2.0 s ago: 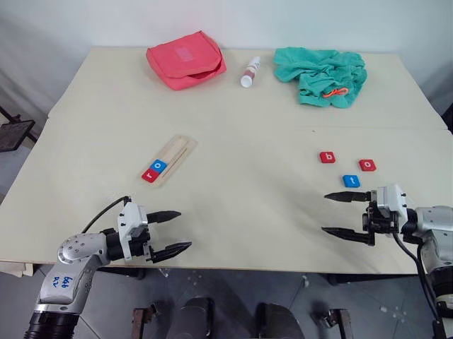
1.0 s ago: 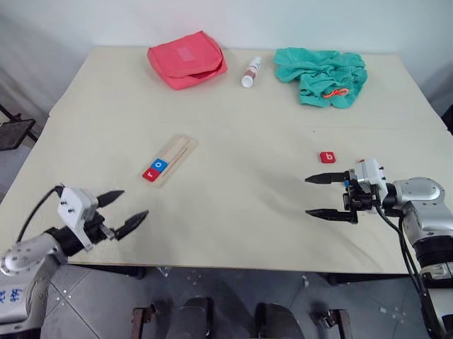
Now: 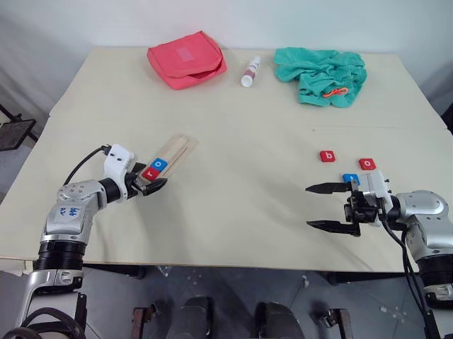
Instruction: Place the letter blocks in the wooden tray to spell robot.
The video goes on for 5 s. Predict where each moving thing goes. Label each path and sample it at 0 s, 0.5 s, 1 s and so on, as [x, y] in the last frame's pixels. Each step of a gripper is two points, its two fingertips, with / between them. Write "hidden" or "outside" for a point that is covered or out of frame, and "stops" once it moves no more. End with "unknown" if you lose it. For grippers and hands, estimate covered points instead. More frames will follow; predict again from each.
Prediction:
wooden tray: [168, 161] [181, 167] [222, 183] [260, 198] [267, 208] [271, 211] stops
red letter r block: [151, 174] [161, 178] [195, 189] [229, 198] [238, 205] [242, 207] stops
blue letter o block: [159, 165] [172, 170] [210, 183] [246, 196] [255, 205] [259, 207] stops
left gripper: [145, 165]/[168, 179] [157, 169]/[176, 184] [196, 179]/[207, 201] [234, 188]/[238, 214] [242, 195]/[246, 221] [249, 193]/[252, 221] [240, 179]/[242, 214] [214, 172]/[218, 208] [205, 185]/[208, 220] stops
right gripper: [305, 189]/[306, 222] [305, 188]/[306, 221] [309, 192]/[310, 226] [331, 199]/[328, 232] [358, 197]/[351, 229] [359, 195]/[351, 227] [363, 187]/[346, 212] [380, 181]/[351, 195] [392, 193]/[364, 204] [392, 185]/[363, 197] [389, 180]/[361, 191]

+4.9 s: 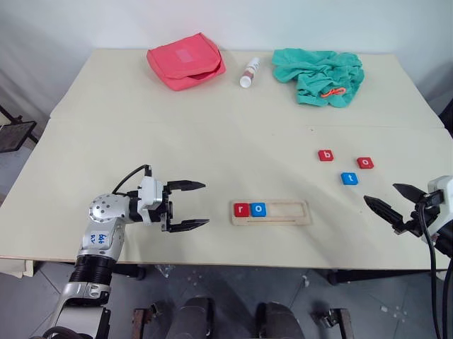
blue letter o block: [258, 210] [258, 210] [255, 210] [249, 209] [251, 210] stops
red letter b block: [326, 156] [326, 156] [321, 153] [315, 151] [321, 156] [337, 188] [342, 201] [343, 203] [343, 203] [341, 203] [312, 188]
left gripper: [206, 186]/[210, 220] [207, 185]/[211, 220] [208, 186]/[213, 220] [206, 189]/[212, 224] [201, 190]/[206, 226] [195, 193]/[198, 228] [196, 191]/[198, 227] [196, 194]/[200, 230] [197, 199]/[201, 236] [194, 202]/[200, 238] [193, 197]/[199, 233]
right gripper: [393, 184]/[364, 196] [376, 161]/[348, 170] [333, 144]/[306, 150] [326, 145]/[303, 150] [330, 152]/[311, 155] [346, 185]/[327, 187] [352, 197]/[325, 198] [350, 192]/[330, 205] [346, 185]/[338, 213] [340, 194]/[338, 211] [309, 180]/[308, 196]

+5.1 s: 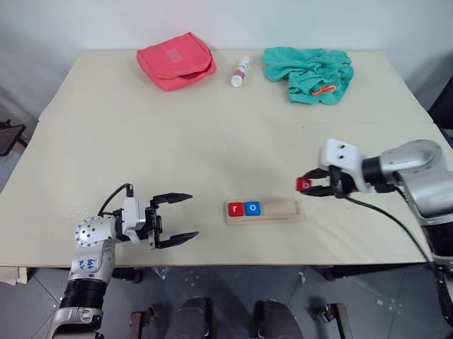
red letter b block: [304, 184] [287, 196] [269, 207] [270, 208] [270, 208] [270, 208] [265, 208] stops
right gripper: [302, 177]/[300, 192] [284, 186]/[283, 205] [266, 196]/[265, 218] [273, 191]/[271, 224] [284, 201]/[280, 222] [280, 209]/[280, 212] [272, 206]/[271, 209] [291, 191]/[289, 196] [335, 189]/[321, 197] [372, 189]/[349, 197] [402, 189]/[371, 196]

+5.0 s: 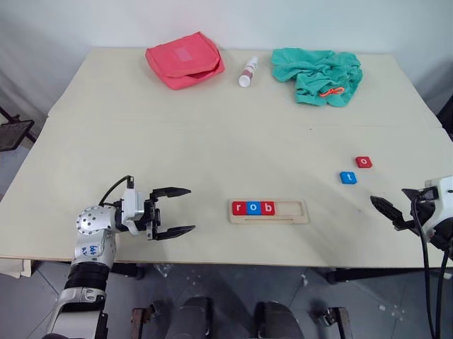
red letter o block: [363, 162] [363, 162] [360, 161] [359, 159] [355, 177] [340, 208] [339, 210] [338, 210] [338, 210] [337, 213] [330, 206]
left gripper: [191, 191]/[195, 226] [190, 190]/[195, 226] [189, 192]/[195, 227] [189, 191]/[195, 227] [191, 195]/[197, 230] [192, 197]/[196, 233] [192, 197]/[197, 233] [193, 198]/[200, 233] [191, 202]/[200, 237] stops
right gripper: [402, 189]/[371, 196] [376, 159]/[348, 163] [372, 158]/[348, 160] [368, 157]/[350, 157] [364, 176]/[345, 177] [349, 203]/[330, 203] [352, 195]/[325, 205] [342, 190]/[327, 214] [340, 196]/[330, 222] [333, 203]/[330, 220] [330, 198]/[323, 212]

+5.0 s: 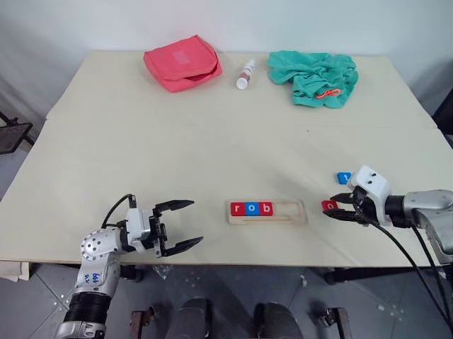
red letter o block: [330, 206] [332, 208] [332, 208] [319, 207] [296, 205] [285, 204] [284, 208] stops
left gripper: [195, 202]/[203, 237] [196, 199]/[204, 234] [195, 200]/[203, 235] [195, 199]/[203, 234] [195, 197]/[203, 232] [195, 197]/[202, 233] [194, 198]/[202, 234] [195, 197]/[203, 232] [194, 195]/[202, 231] [189, 196]/[196, 232] [184, 196]/[190, 233]
right gripper: [330, 198]/[323, 212] [332, 194]/[325, 218] [329, 196]/[331, 220] [317, 199]/[318, 217] [296, 197]/[295, 213] [284, 196]/[282, 215] [280, 196]/[280, 227] [290, 194]/[287, 220] [297, 199]/[296, 211] [299, 199]/[298, 206] [301, 198]/[300, 201]

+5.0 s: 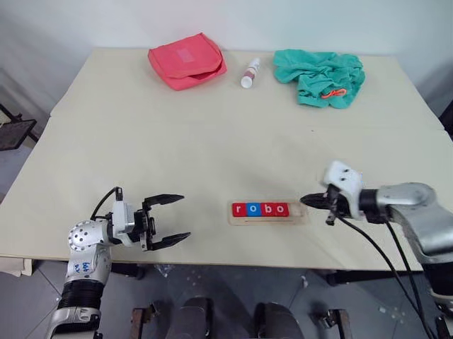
blue letter t block: hidden [347, 179] [347, 179] [343, 172] [338, 172] [333, 182] [328, 201] [324, 210] stops
left gripper: [184, 196]/[190, 233] [178, 191]/[185, 227] [180, 189]/[185, 225] [184, 194]/[189, 231] [183, 193]/[190, 230] [185, 194]/[191, 230] [184, 194]/[189, 230] [182, 192]/[187, 229] [183, 194]/[189, 232] [185, 200]/[191, 238] [181, 204]/[190, 242]
right gripper: [301, 198]/[300, 201] [366, 199]/[337, 212] [362, 188]/[333, 198] [350, 170]/[326, 178] [347, 169]/[324, 176] [342, 179]/[325, 184] [339, 199]/[320, 203] [336, 207]/[313, 214] [332, 204]/[311, 226] [321, 192]/[320, 222] [321, 192]/[325, 222]

